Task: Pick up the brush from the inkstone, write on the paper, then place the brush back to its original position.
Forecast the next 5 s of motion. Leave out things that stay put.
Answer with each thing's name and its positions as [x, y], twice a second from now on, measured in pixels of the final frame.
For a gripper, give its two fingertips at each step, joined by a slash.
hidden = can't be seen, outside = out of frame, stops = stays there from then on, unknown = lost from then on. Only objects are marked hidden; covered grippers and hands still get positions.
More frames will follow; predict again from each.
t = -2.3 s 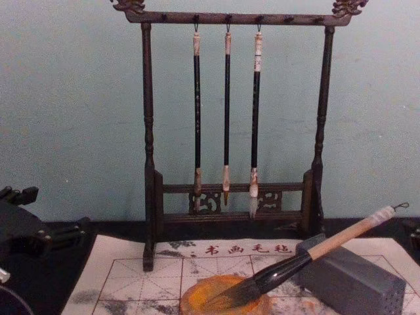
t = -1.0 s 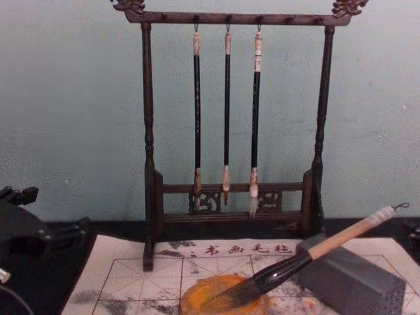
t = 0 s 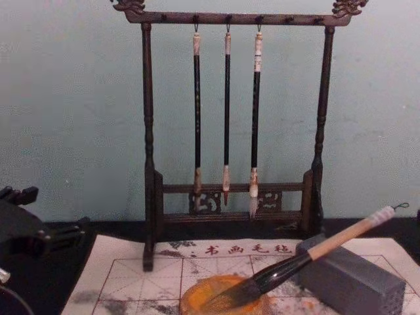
robot's right gripper: outside [412, 200]/outside [393, 194]/[410, 232] [374, 196]/[387, 236] [366, 197]/[380, 237] [361, 199]/[376, 239] [361, 194]/[374, 234] [362, 193]/[374, 233] [361, 193]/[374, 233] [361, 194]/[373, 231] [364, 205]/[370, 222]

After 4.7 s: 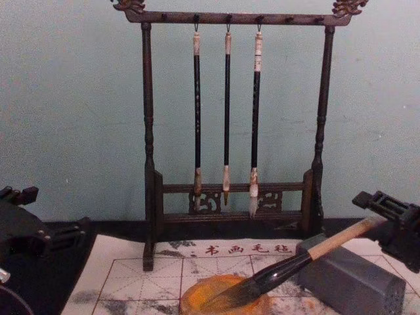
large calligraphy brush with light wooden handle: [297, 261] [297, 261] [297, 261] [298, 260] [299, 254] [299, 240] [300, 234] [316, 245] [337, 258] [348, 269] [346, 270]
robot's right gripper: [362, 198]/[372, 228] [366, 209]/[370, 219] [367, 210]/[370, 218] [367, 210]/[370, 218] [369, 206]/[371, 215] [371, 192]/[372, 201] [373, 182]/[374, 190] [391, 183]/[392, 192] [409, 191]/[410, 199] [414, 197]/[415, 205] [411, 198]/[413, 206]

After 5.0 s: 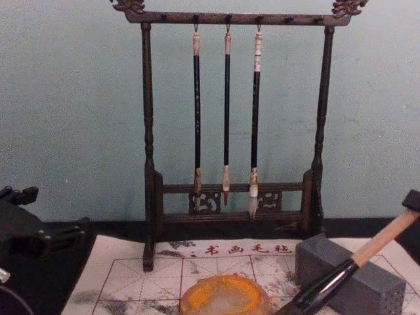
large calligraphy brush with light wooden handle: [346, 270] [344, 272] [341, 271] [342, 271] [345, 272] [349, 272] [353, 269] [357, 266] [357, 253] [352, 246] [343, 237]
robot's right gripper: [411, 198]/[413, 206] [407, 199]/[409, 206] [402, 194]/[405, 200] [398, 199]/[402, 204] [401, 201]/[405, 206] [408, 199]/[412, 204] [413, 196]/[417, 201] [417, 193]/outside outside outside [415, 169]/[418, 176]

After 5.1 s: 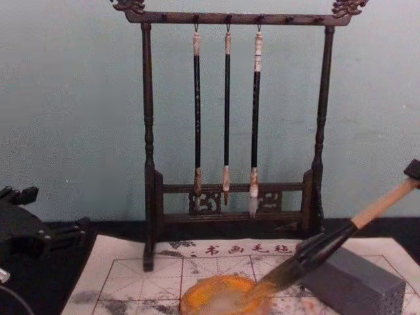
large calligraphy brush with light wooden handle: [341, 235] [324, 223] [306, 234] [300, 242] [295, 248] [295, 253] [294, 255] [293, 256] stops
robot's right gripper: [414, 167]/[416, 174] [395, 162]/[397, 169] [375, 173]/[378, 180] [364, 184]/[367, 191] [360, 191]/[363, 198] [360, 197]/[363, 204] [359, 203]/[363, 210] [359, 206]/[362, 214] [359, 207]/[363, 215] [359, 207]/[362, 215] [354, 200]/[363, 220]

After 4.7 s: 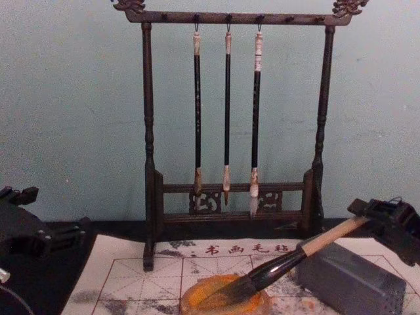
robot's right gripper: [357, 206]/[362, 216] [353, 196]/[365, 223] [352, 192]/[368, 228] [358, 188]/[374, 224] [390, 205]/[415, 227] [402, 233]/outside [402, 240]/outside stops

